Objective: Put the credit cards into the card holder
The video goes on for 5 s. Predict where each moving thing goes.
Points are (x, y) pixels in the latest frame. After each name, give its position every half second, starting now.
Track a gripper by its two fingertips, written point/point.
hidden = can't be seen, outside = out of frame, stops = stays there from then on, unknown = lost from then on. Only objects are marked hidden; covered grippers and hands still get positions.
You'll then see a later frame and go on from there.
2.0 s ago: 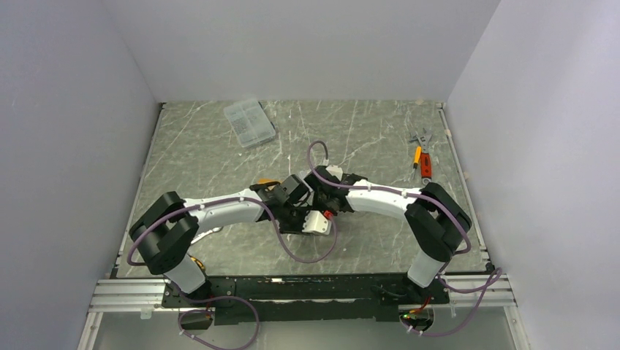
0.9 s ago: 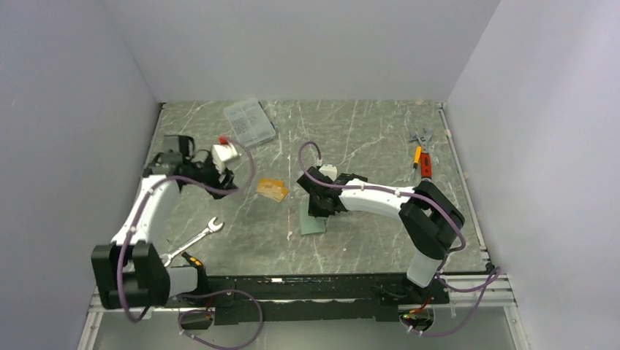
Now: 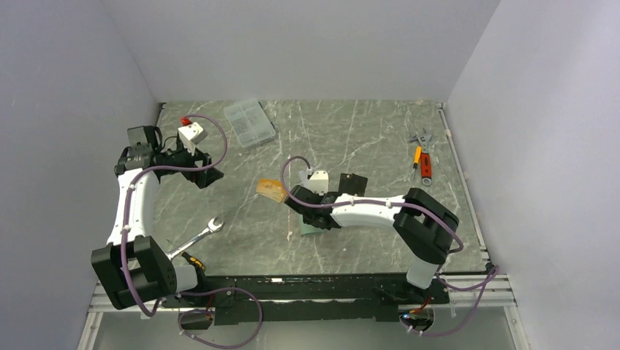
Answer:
green card holder: (313, 219) (313, 219) hidden hidden hidden (307, 231) (308, 230) (308, 230) hidden hidden hidden
robot's left gripper: (206, 157)/(223, 174) (201, 157)/(220, 173) (200, 156)/(219, 172) (200, 157)/(220, 174) (201, 159)/(220, 176) (203, 160)/(221, 177) (257, 193)/(264, 219) (297, 225)/(292, 253) (308, 228)/(301, 250) (311, 213)/(306, 229) (314, 214)/(309, 229)
robot's right gripper: (316, 219)/(316, 219) (316, 219)/(316, 219) (314, 219)/(315, 219) (314, 220)/(314, 220) (302, 226)/(318, 225) (297, 213)/(314, 211) (323, 226)/(337, 225) (316, 221)/(326, 221) (328, 223)/(328, 223) (336, 221)/(337, 221) (335, 220)/(342, 221)

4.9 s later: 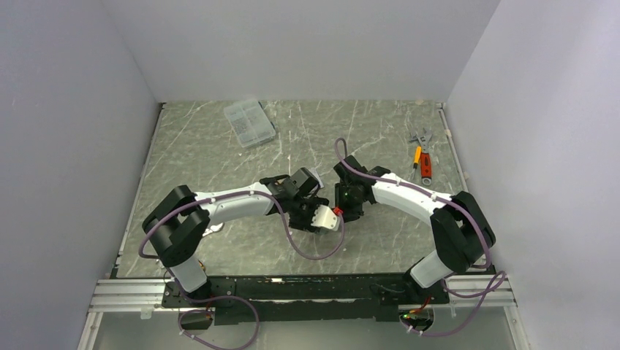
robot's left gripper: (314, 213)/(309, 228) (314, 217)/(309, 231) (314, 218)/(308, 233) (313, 220)/(307, 235) (313, 221)/(307, 235) (312, 216)/(306, 232) (303, 192)/(297, 218) (264, 157)/(267, 181) (233, 150)/(241, 170) (219, 147)/(228, 168) (204, 149)/(216, 168)
robot's right gripper: (335, 220)/(342, 221) (339, 220)/(339, 220) (331, 218)/(331, 218) (325, 215)/(326, 215) (323, 217)/(323, 217) (323, 216)/(323, 217) (322, 217)/(323, 217) (323, 217)/(323, 217) (323, 218)/(323, 218) (323, 220)/(323, 220) (319, 213)/(325, 216)

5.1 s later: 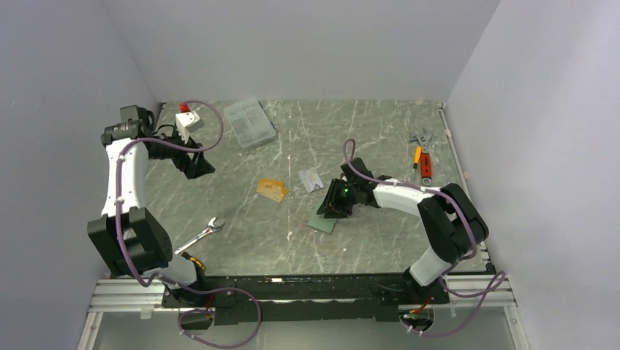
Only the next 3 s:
robot's left gripper: (203, 150)/(215, 168) (179, 148)/(203, 167) (195, 158)/(215, 168) (201, 168)/(222, 174) (201, 168)/(224, 174) (205, 173)/(230, 180) (197, 169)/(223, 173)
robot's right gripper: (319, 212)/(325, 216) (315, 204)/(325, 208) (311, 170)/(333, 173) (392, 160)/(419, 167) (410, 170)/(436, 181) (405, 175)/(430, 184) (404, 169)/(430, 178)

